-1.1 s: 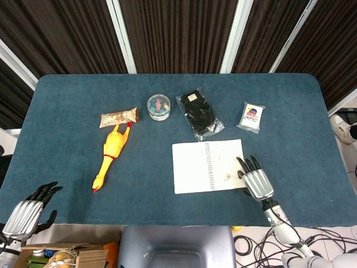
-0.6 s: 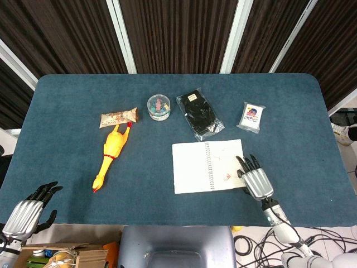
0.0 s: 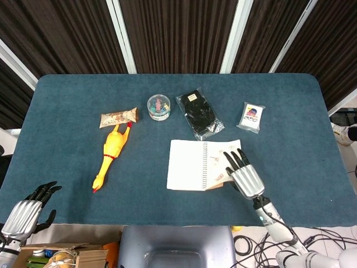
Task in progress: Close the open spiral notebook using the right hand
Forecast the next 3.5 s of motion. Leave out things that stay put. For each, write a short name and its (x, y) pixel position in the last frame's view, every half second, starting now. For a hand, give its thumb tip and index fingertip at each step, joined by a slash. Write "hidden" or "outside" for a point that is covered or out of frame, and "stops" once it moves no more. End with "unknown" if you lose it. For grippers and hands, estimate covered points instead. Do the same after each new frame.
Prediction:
spiral notebook with tan cover: (204, 165) (197, 164) (190, 163) stops
left robot hand: (55, 210)/(61, 187) (55, 210)/(62, 187) (56, 211)/(63, 188) (57, 211)/(64, 188) (58, 212)/(65, 189) (56, 211)/(63, 188) (51, 207)/(57, 183) (51, 206)/(56, 181)
right robot hand: (229, 178)/(226, 168) (211, 178)/(208, 169) (197, 180)/(193, 172) (187, 178)/(180, 167) (183, 170)/(172, 155) (194, 173)/(184, 150) (235, 186)/(229, 157) (279, 196)/(280, 164)

